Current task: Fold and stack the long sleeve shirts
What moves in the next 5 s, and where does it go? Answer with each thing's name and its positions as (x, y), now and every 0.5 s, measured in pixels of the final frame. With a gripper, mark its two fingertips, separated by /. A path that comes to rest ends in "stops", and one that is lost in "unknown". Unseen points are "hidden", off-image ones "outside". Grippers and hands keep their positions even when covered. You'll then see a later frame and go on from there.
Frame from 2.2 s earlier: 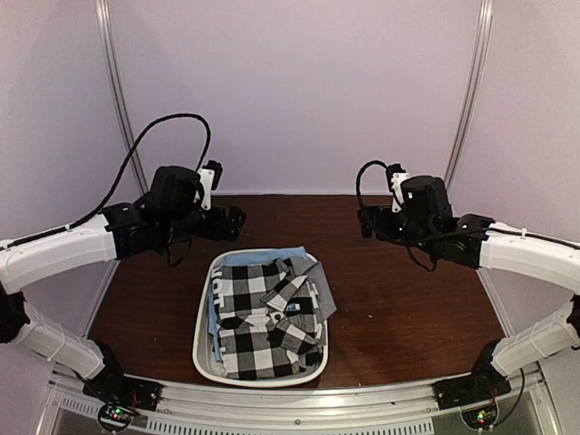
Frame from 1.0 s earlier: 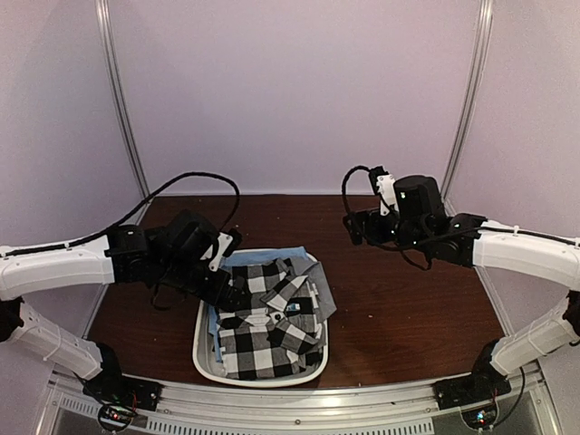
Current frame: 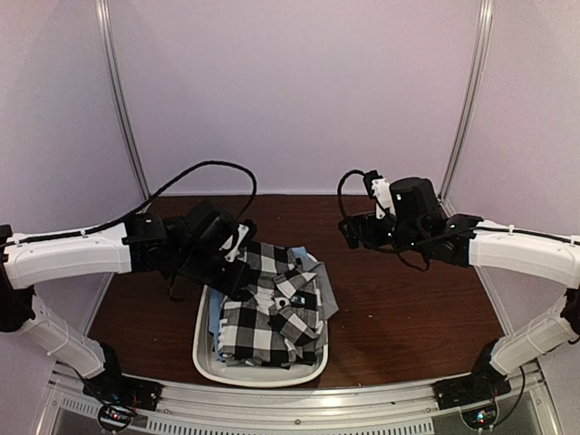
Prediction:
black and white plaid shirt: (270, 306) (238, 232) (226, 201) (214, 189) (197, 180) (193, 181) (214, 194) (229, 202) (235, 200) (217, 189) (210, 207)
white laundry basket: (261, 318) (261, 318) (261, 318) (261, 318) (260, 314) (259, 300) (257, 284) (257, 284) (257, 284) (227, 269) (199, 239)
gray button-up shirt: (274, 312) (274, 312) (274, 312) (272, 311) (267, 305) (265, 288) (267, 274) (267, 274) (266, 274) (235, 261) (204, 230)
left gripper: (247, 297)/(252, 293) (227, 226)/(230, 222) (214, 197)/(217, 192) (201, 184)/(204, 179) (183, 175)/(186, 170) (178, 174)/(180, 169) (198, 185)/(200, 180) (211, 193)/(213, 187) (219, 188)/(222, 183) (203, 178)/(206, 173) (198, 189)/(201, 184)
right gripper: (351, 247)/(341, 226) (340, 266)/(325, 246) (329, 285)/(317, 269) (293, 298)/(284, 286) (259, 293)/(253, 285) (252, 255)/(247, 246) (271, 236)/(267, 226) (306, 251)/(300, 240) (330, 298)/(324, 289) (268, 298)/(263, 291) (252, 252)/(249, 244)

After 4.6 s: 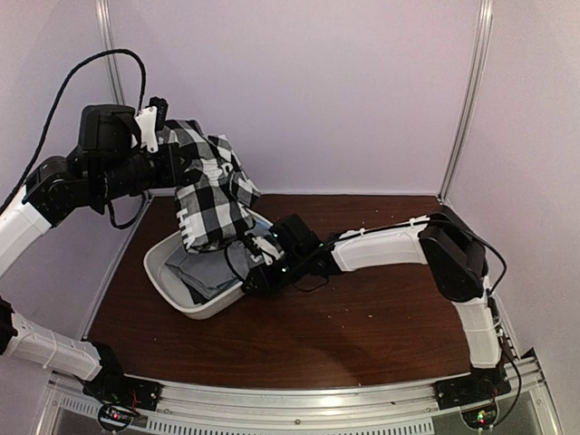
black and white plaid shirt: (210, 188) (209, 215) (276, 243) (319, 293) (329, 304) (329, 304) (326, 304) (321, 302) (306, 294) (305, 296) (305, 299)
white laundry basket: (216, 263) (192, 229) stops
gray button-up shirt: (224, 256) (196, 220) stops
left gripper: (198, 176)/(201, 171) (198, 194)/(200, 189) (269, 223)/(271, 219) (291, 222)/(292, 218) (300, 245)/(301, 240) (300, 265)/(303, 260) (290, 266)/(293, 261) (272, 258)/(275, 253) (255, 272)/(257, 266) (248, 281)/(250, 276) (241, 291)/(243, 286)
right gripper: (247, 293)/(243, 286) (254, 235)/(251, 227) (295, 197)/(290, 188) (345, 208)/(340, 197) (369, 267)/(364, 256) (371, 312)/(366, 302) (353, 297)/(349, 290) (306, 254)/(303, 250) (256, 228)/(253, 224) (275, 236)/(272, 231) (294, 243)/(291, 239)

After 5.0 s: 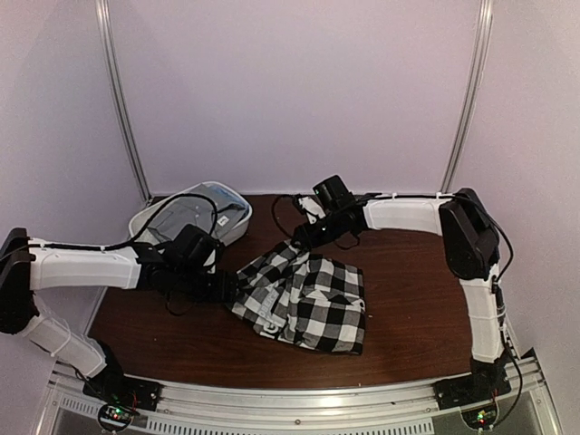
black and white plaid shirt: (304, 299) (308, 297) (314, 288) (325, 256) (329, 237) (328, 241) (332, 243) (335, 245) (335, 247) (336, 247) (336, 254)
left gripper: (240, 292)/(242, 287) (245, 273)/(248, 268) (264, 241)/(266, 236) (277, 208)/(280, 202) (280, 213)/(283, 207) (284, 244)/(287, 237) (290, 270)/(295, 265) (296, 259)/(299, 253) (297, 239)/(300, 234) (299, 243)/(301, 238) (296, 272)/(299, 267)
right gripper: (295, 244)/(293, 239) (319, 252)/(316, 247) (354, 248)/(352, 242) (380, 221)/(378, 215) (366, 219)/(363, 212) (332, 243)/(328, 237) (344, 253)/(341, 246) (357, 249)/(353, 243) (362, 246)/(358, 240) (365, 247)/(362, 243) (370, 271)/(367, 266)

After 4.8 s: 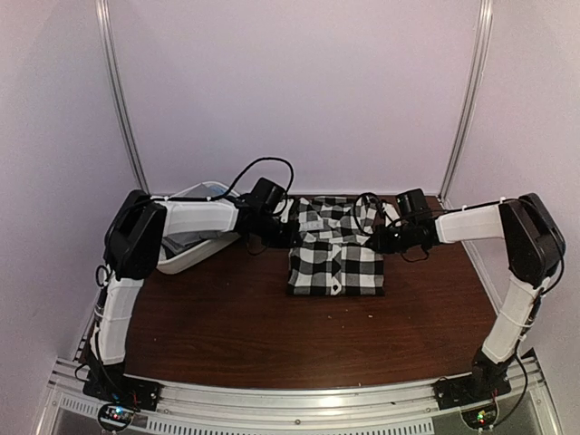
black and white plaid shirt: (336, 247) (335, 263) (334, 271) (333, 274) (333, 278) stops
left gripper: (300, 245)/(302, 240) (292, 306)/(295, 302) (293, 317)/(298, 312) (302, 291)/(309, 285) (313, 300)/(319, 295) (313, 326)/(319, 322) (308, 322)/(314, 318) (297, 275)/(303, 270) (289, 255)/(295, 250) (296, 255)/(301, 250) (301, 258)/(306, 252)
right gripper: (367, 248)/(364, 244) (373, 300)/(370, 295) (372, 322)/(368, 316) (366, 324)/(361, 314) (369, 345)/(364, 339) (358, 322)/(352, 314) (352, 330)/(347, 322) (349, 317)/(343, 307) (337, 272)/(332, 262) (330, 268)/(326, 260) (323, 264)/(319, 257)

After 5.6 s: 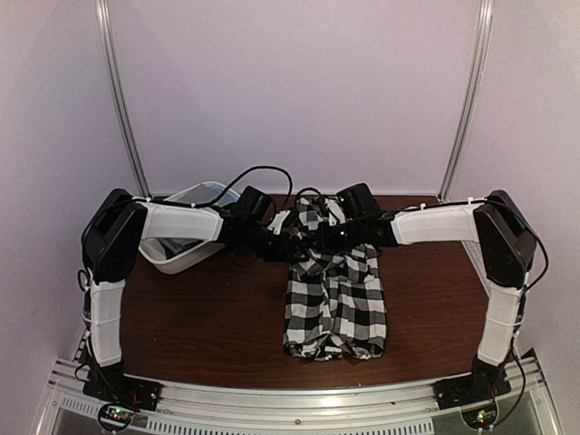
black and white plaid shirt: (334, 280) (334, 280) (333, 279) (331, 278) (329, 277) (328, 275) (330, 272) stops
white laundry basket: (191, 228) (191, 228) (191, 228) (191, 228) (189, 227) (181, 222) (172, 215) (169, 212) stops
gray button-up shirt: (196, 219) (196, 219) (196, 219) (196, 219) (193, 218) (185, 213) (176, 206) (172, 203) stops
left gripper: (304, 261)/(308, 254) (303, 252)/(306, 247) (283, 246)/(285, 242) (264, 244)/(266, 240) (254, 241)/(257, 237) (242, 236)/(244, 232) (223, 225)/(226, 221) (213, 206)/(215, 202) (208, 189)/(211, 185) (210, 186)/(214, 181) (225, 207)/(229, 201)
right gripper: (307, 244)/(304, 239) (302, 236)/(299, 230) (316, 246)/(312, 238) (327, 269)/(323, 261) (334, 282)/(330, 274) (357, 263)/(354, 257) (407, 236)/(404, 231) (452, 216)/(449, 212) (474, 204)/(469, 199) (461, 206)/(454, 198) (409, 230)/(402, 220)

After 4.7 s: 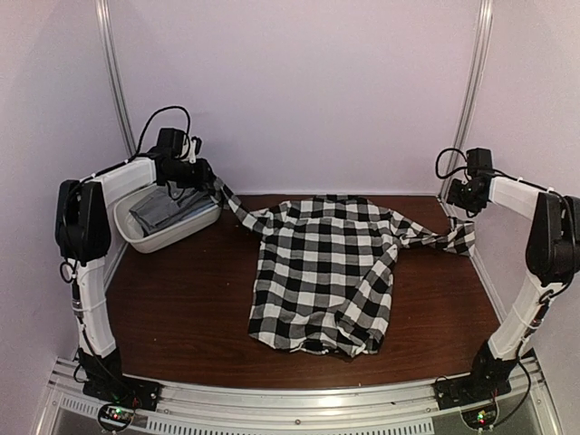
left gripper: (211, 185)/(215, 179) (232, 219)/(237, 212) (233, 226)/(238, 219) (239, 254)/(244, 247) (243, 290)/(248, 285) (240, 308)/(247, 303) (241, 321)/(248, 316) (247, 329)/(254, 323) (248, 332)/(255, 325) (227, 330)/(234, 324) (240, 328)/(247, 323)
right gripper: (456, 207)/(449, 198) (383, 243)/(377, 232) (341, 295)/(334, 284) (336, 322)/(330, 313) (354, 328)/(349, 322) (405, 331)/(401, 325) (417, 314)/(412, 305) (391, 303)/(385, 292) (385, 308)/(380, 297) (399, 338)/(393, 327) (401, 340)/(397, 333)

